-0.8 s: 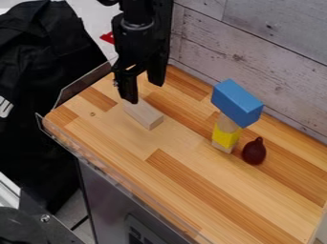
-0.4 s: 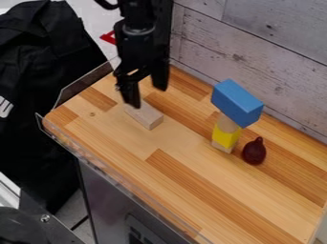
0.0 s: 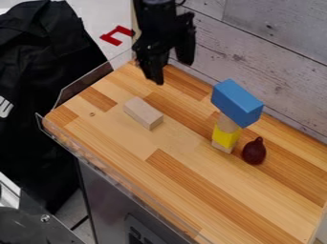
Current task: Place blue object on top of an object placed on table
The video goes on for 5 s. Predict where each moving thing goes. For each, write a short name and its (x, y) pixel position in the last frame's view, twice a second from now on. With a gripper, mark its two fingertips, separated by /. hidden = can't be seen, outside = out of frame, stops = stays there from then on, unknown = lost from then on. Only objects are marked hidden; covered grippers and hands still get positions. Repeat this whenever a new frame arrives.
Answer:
blue rectangular block: (237, 103) (237, 103) (237, 103) (237, 103) (237, 103) (237, 103) (236, 104) (238, 103) (206, 88) (166, 70) (151, 77)
black robot gripper: (157, 83)/(187, 64) (188, 64)/(224, 43) (215, 69)/(252, 51) (220, 84)/(256, 69) (219, 93)/(254, 80) (217, 106)/(250, 93) (220, 112)/(247, 99) (223, 113)/(248, 99) (193, 99)/(215, 85) (153, 82)/(173, 68) (139, 88)/(159, 74)

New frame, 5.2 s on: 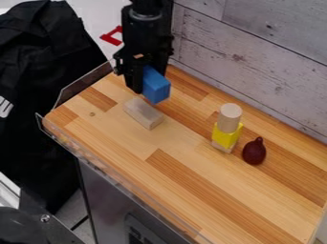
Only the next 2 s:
blue rectangular block: (148, 83) (155, 92) (154, 98) (148, 101) (148, 101)
black robot gripper: (136, 92)/(156, 79) (143, 101)/(163, 88) (143, 108)/(161, 95) (137, 112)/(155, 98) (137, 113)/(155, 98)

